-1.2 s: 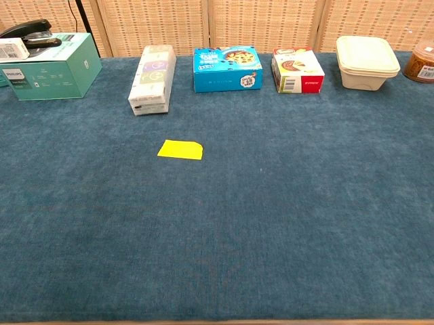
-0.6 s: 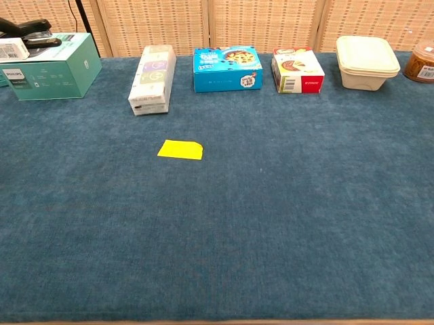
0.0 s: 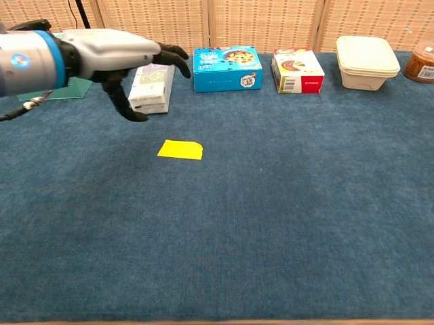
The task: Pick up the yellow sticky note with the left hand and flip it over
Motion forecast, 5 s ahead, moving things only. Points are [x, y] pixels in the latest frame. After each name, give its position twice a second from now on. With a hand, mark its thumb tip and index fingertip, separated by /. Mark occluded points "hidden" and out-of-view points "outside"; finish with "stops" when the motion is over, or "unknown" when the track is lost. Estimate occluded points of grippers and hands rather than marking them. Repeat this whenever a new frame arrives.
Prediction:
left robot hand: [146, 118]/[189, 77] [186, 135]/[211, 113] [191, 145]/[209, 130] [197, 152]/[214, 138] [197, 152]/[210, 139] [196, 154]/[208, 142] [194, 153]/[205, 142] [192, 152]/[202, 143] [195, 152]/[203, 145] stops

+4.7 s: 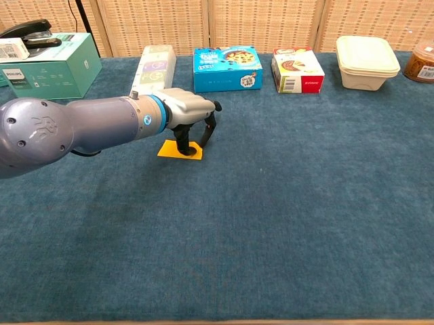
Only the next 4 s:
yellow sticky note: [181, 150] [181, 150] [180, 149] [177, 148] [168, 146] [145, 141] [127, 133] [134, 138] [140, 147]
left robot hand: [196, 151]/[201, 146] [197, 149]/[200, 147] [194, 148]/[197, 145] [185, 144]/[187, 142] [162, 139]/[165, 137] [131, 131]/[134, 129] [112, 123]/[116, 121] [109, 130]/[138, 93] [68, 127]/[106, 56]

